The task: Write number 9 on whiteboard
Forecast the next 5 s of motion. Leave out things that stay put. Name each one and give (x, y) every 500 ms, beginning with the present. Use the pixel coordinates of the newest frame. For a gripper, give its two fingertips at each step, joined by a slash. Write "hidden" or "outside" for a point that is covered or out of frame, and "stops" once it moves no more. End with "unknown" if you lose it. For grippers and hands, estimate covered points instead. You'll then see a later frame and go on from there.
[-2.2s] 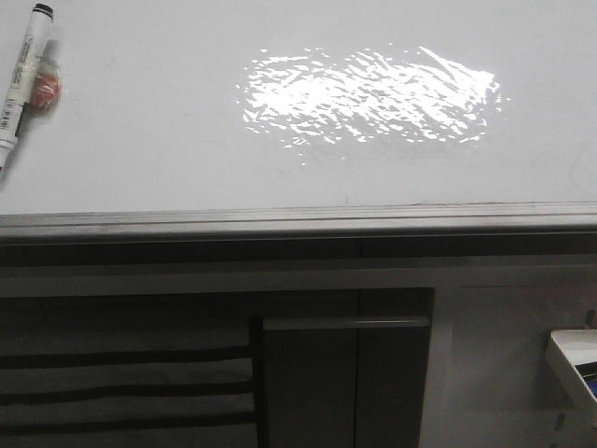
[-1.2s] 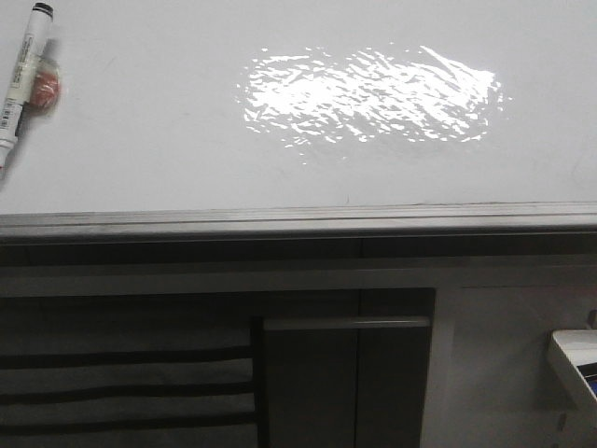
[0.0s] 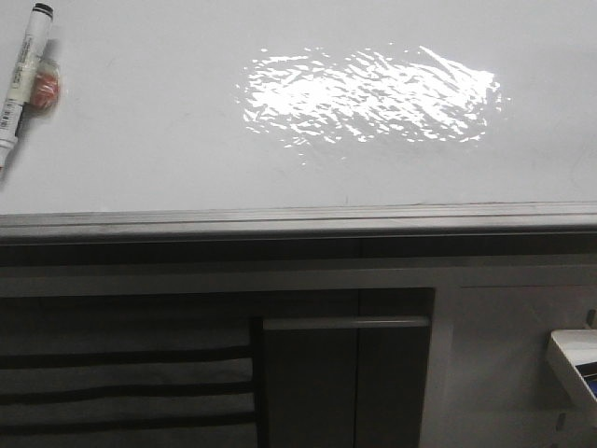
white marker with taped red magnet: (23, 87) (23, 87) (23, 87) (23, 87) (22, 86) (30, 85) (34, 82) (66, 68) (116, 53) (182, 40) (183, 36)
left gripper: outside outside outside outside (37, 119)/(0, 121) (45, 137)/(14, 142) (30, 138)/(6, 132) (26, 123)/(7, 106) (48, 115)/(40, 90) (105, 121)/(117, 91) (108, 118)/(119, 89)
right gripper: outside outside outside outside outside outside outside outside (490, 9)/(508, 23) (272, 19)/(293, 30) (258, 9)/(277, 14)

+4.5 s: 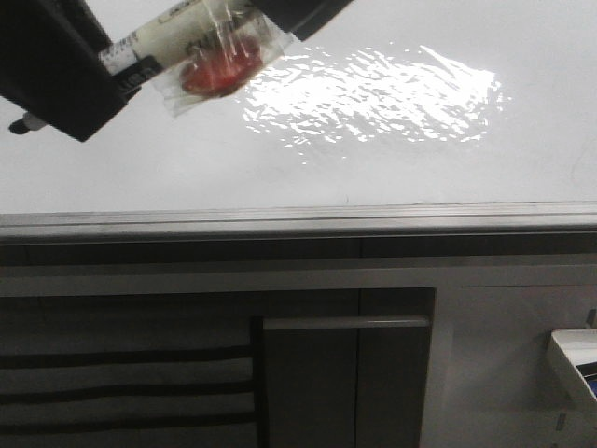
white marker with taped red magnet: (182, 40) (183, 36) (181, 38) (349, 63) (517, 87) (461, 50) (423, 104) (440, 87) (424, 138) (398, 73) (401, 75)
left gripper: (105, 121)/(117, 91) (108, 118)/(119, 89) (107, 121)/(118, 91) outside outside outside outside outside outside (201, 93)/(200, 54) (341, 142)/(334, 114)
right gripper: (272, 19)/(293, 30) (258, 9)/(277, 14) (261, 11)/(275, 14) (402, 41)/(423, 47) (544, 71)/(571, 80) (483, 35)/(510, 47) (438, 87)/(465, 95) (458, 68)/(486, 77) (455, 117)/(477, 113) (453, 51)/(456, 26) (457, 56)/(453, 24)

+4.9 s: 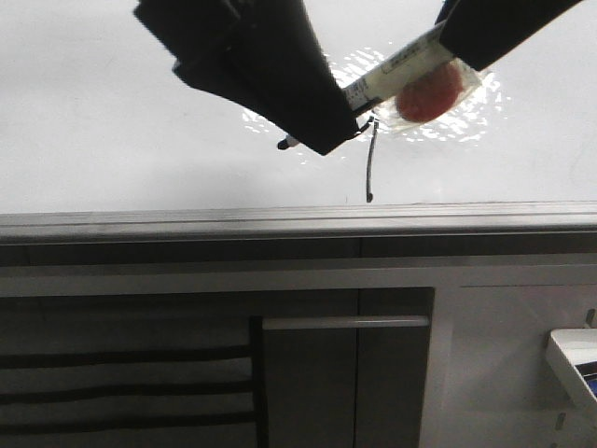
white marker with taped red magnet: (401, 76) (402, 74) (363, 62) (180, 24) (55, 45) (7, 75) (9, 90) stops
left gripper: (341, 142)/(334, 114) (341, 142)/(334, 113) (308, 128)/(302, 99) (173, 70)/(170, 45) outside (17, 143)/(21, 67) outside outside outside outside outside

